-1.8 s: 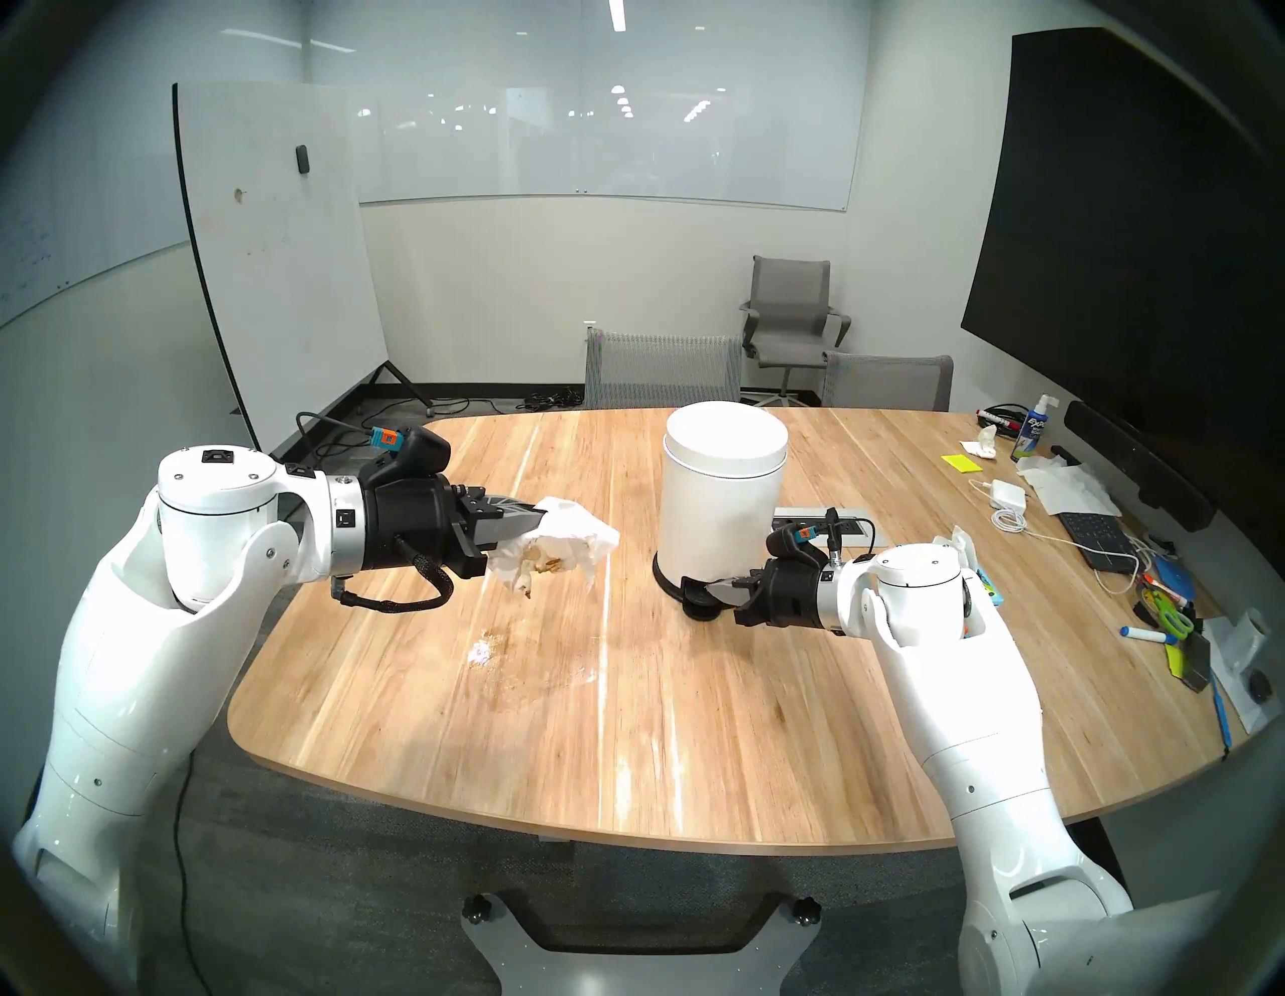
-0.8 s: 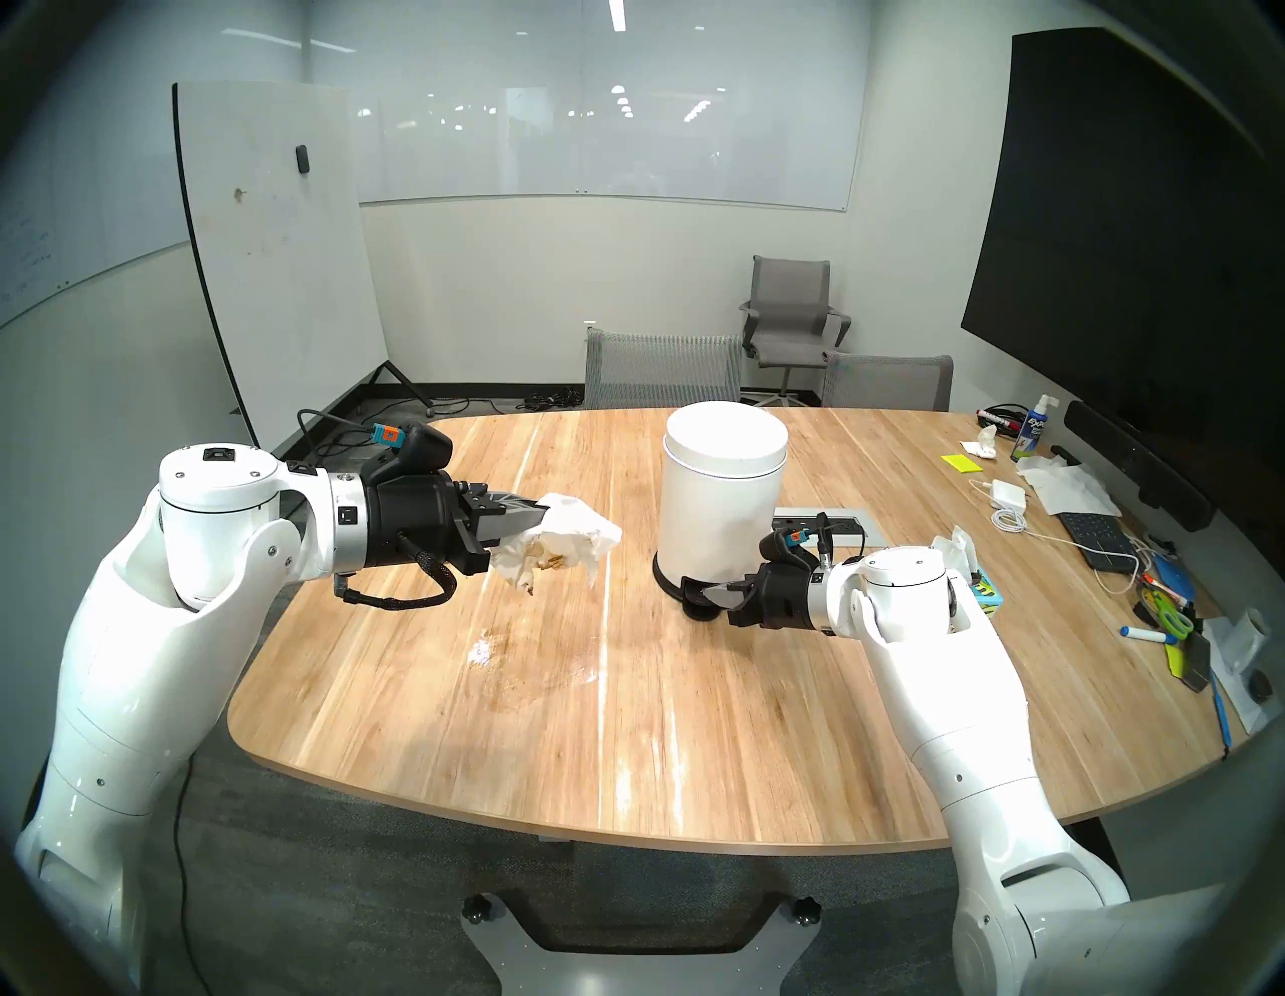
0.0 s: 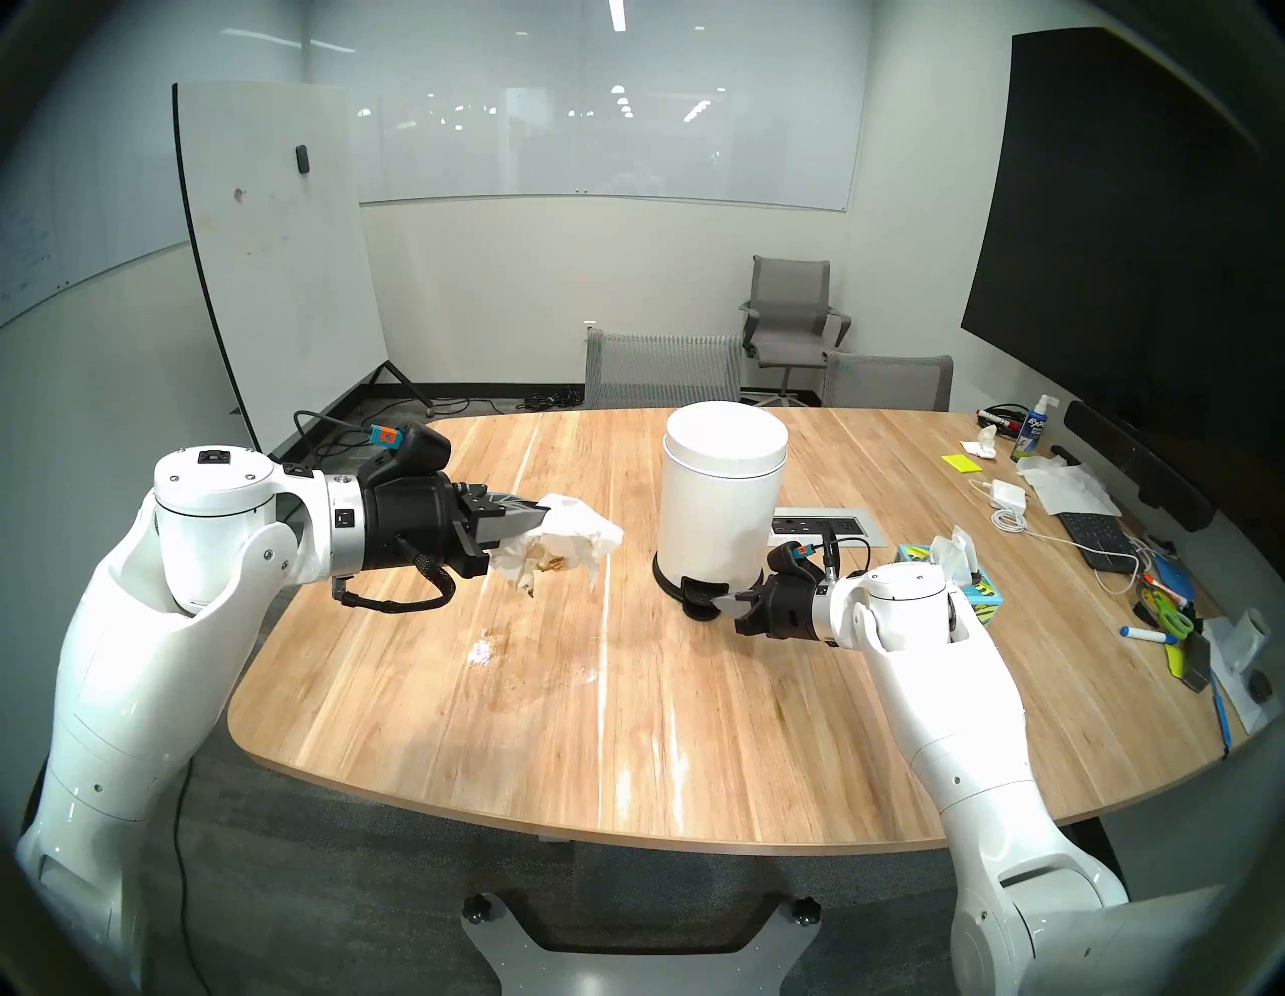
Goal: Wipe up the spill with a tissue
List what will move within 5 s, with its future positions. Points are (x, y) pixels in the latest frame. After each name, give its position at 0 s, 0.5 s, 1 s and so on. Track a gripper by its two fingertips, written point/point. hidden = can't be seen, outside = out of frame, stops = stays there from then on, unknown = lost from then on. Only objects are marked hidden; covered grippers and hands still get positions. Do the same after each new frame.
crumpled stained tissue: (554, 540) (554, 538) (554, 537) (553, 536) (552, 537) (550, 540) (550, 540) (551, 541) (553, 543) (554, 544) (587, 532)
white pedal bin lid: (727, 436) (727, 436) (727, 436) (727, 436) (727, 436) (727, 436) (727, 431) (731, 405) (739, 356) stops
robot's left gripper: (548, 509)/(549, 510) (547, 508)/(548, 509) (546, 506)/(548, 508) (546, 506)/(548, 507) (547, 506)/(548, 507) (544, 508)/(545, 510) (544, 509)/(545, 511) (544, 509)/(546, 510) (547, 510)/(548, 511) (549, 512)/(550, 514) (582, 501)/(583, 503)

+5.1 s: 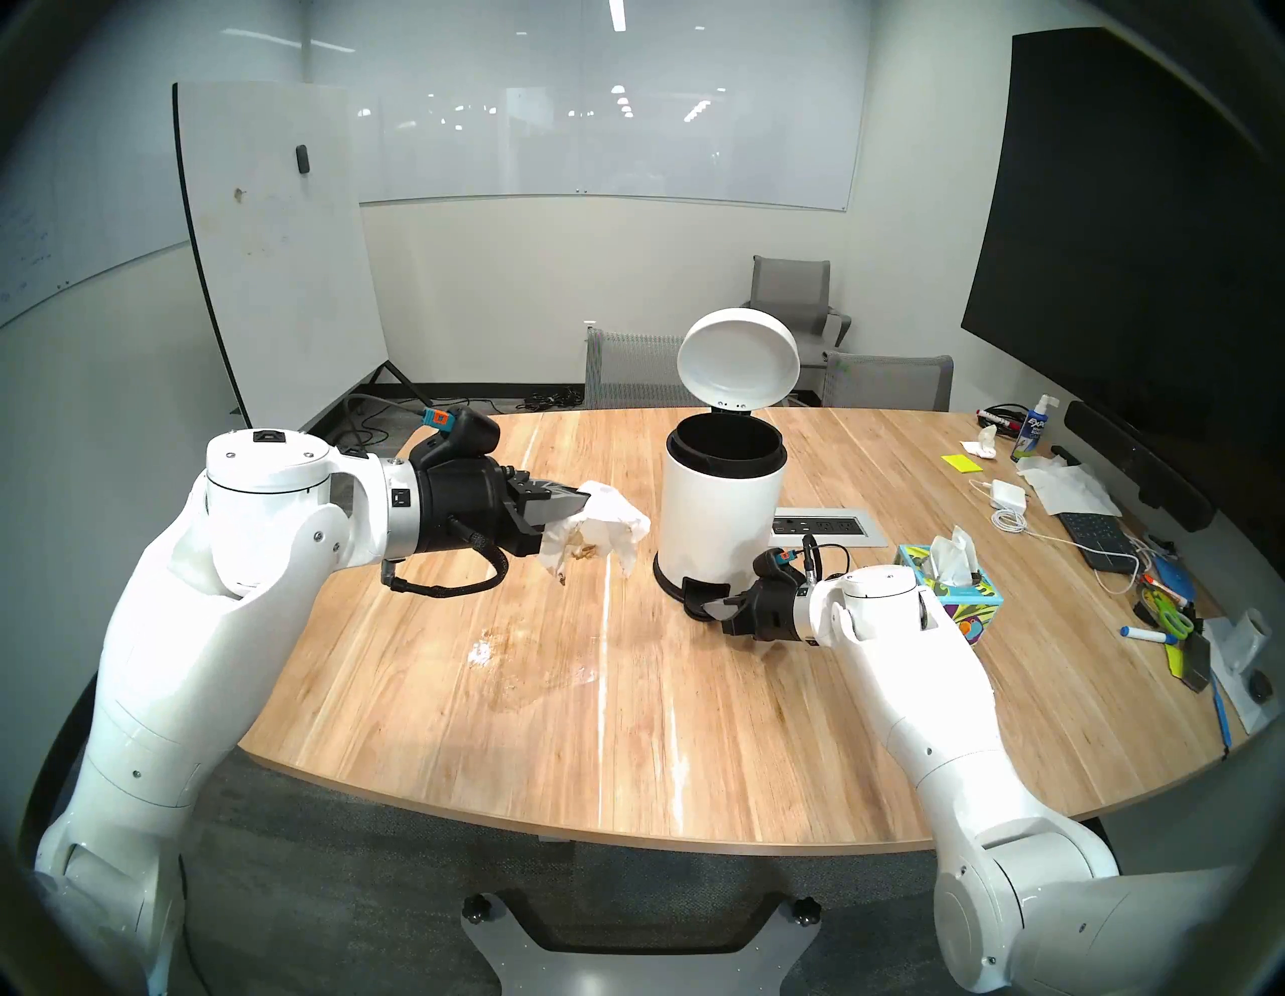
crumpled stained tissue: (594, 528) (630, 470) (668, 437) (706, 404) (743, 377) (757, 394) (753, 402) (749, 410) (743, 418) (740, 426) (739, 432)
robot's left gripper: (590, 493)/(591, 494) (630, 431)/(632, 432) (666, 390)/(668, 391) (709, 352)/(711, 353) (746, 334)/(748, 334) (760, 353)/(762, 353) (756, 365)/(758, 366) (748, 372)/(750, 373) (746, 377)/(748, 377) (744, 381)/(746, 382) (733, 386)/(747, 390)

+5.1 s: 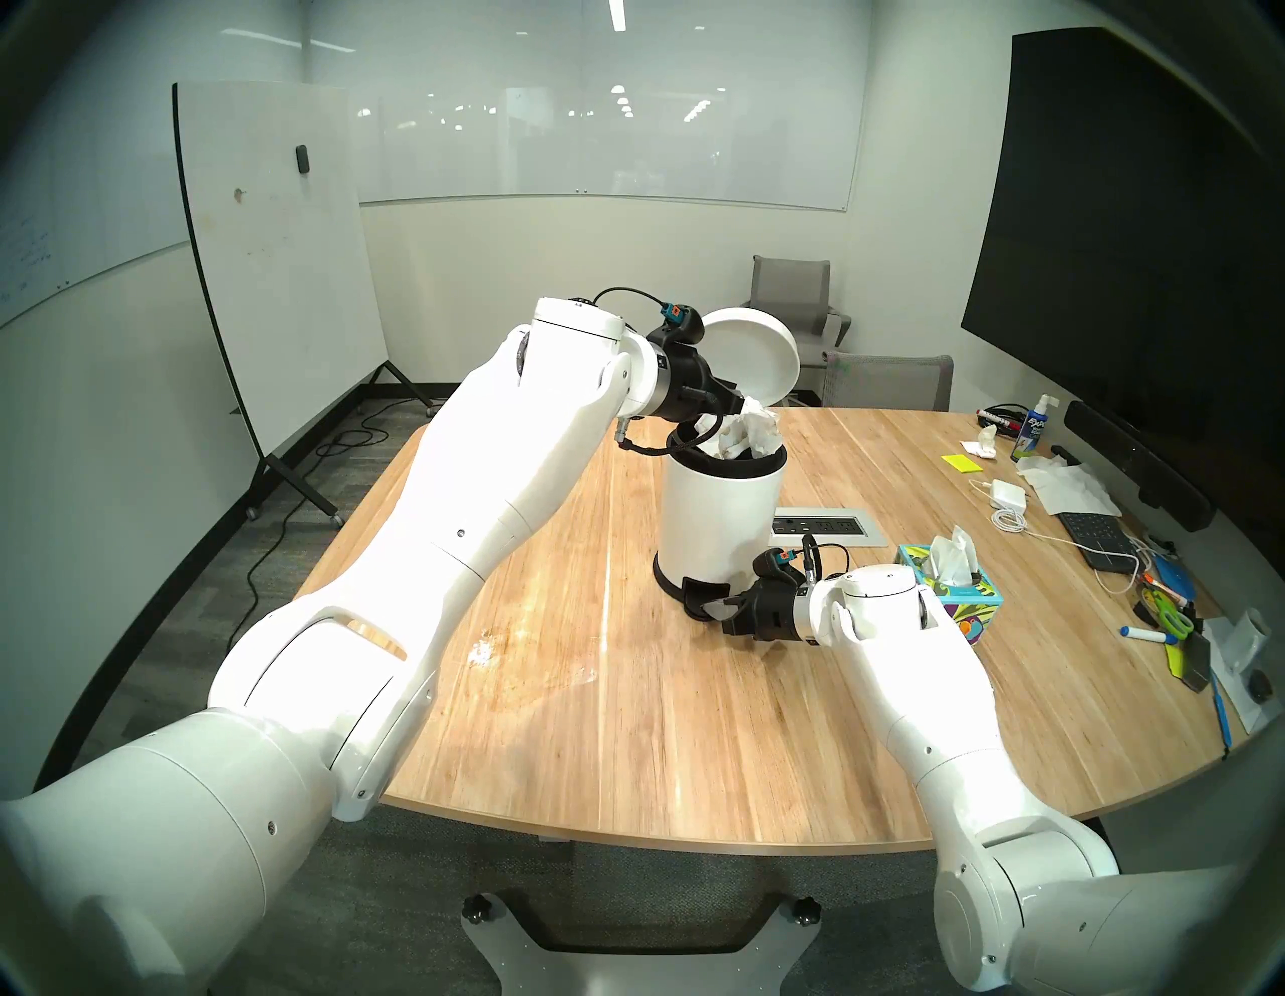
white pedal bin lid: (739, 359) (739, 359) (739, 359) (739, 360) (739, 361) (739, 361) (736, 376) (733, 384) (733, 392) (731, 406) (729, 420)
robot's left gripper: (728, 389)/(743, 394) (709, 399)/(739, 411) (710, 391)/(741, 402) (678, 407)/(711, 420) (622, 434)/(667, 454) (587, 476)/(631, 500) (571, 507)/(614, 530) (556, 524)/(598, 547) (542, 543)/(583, 567) (528, 553)/(568, 577) (519, 558)/(558, 583)
robot's right gripper: (705, 608)/(704, 609) (705, 608)/(704, 609) (705, 608)/(704, 609) (705, 608)/(704, 609) (705, 608)/(704, 609) (708, 611)/(707, 612) (706, 601)/(705, 601) (722, 583)/(721, 583) (760, 565)/(759, 566) (767, 572)/(765, 573) (775, 610)/(774, 611)

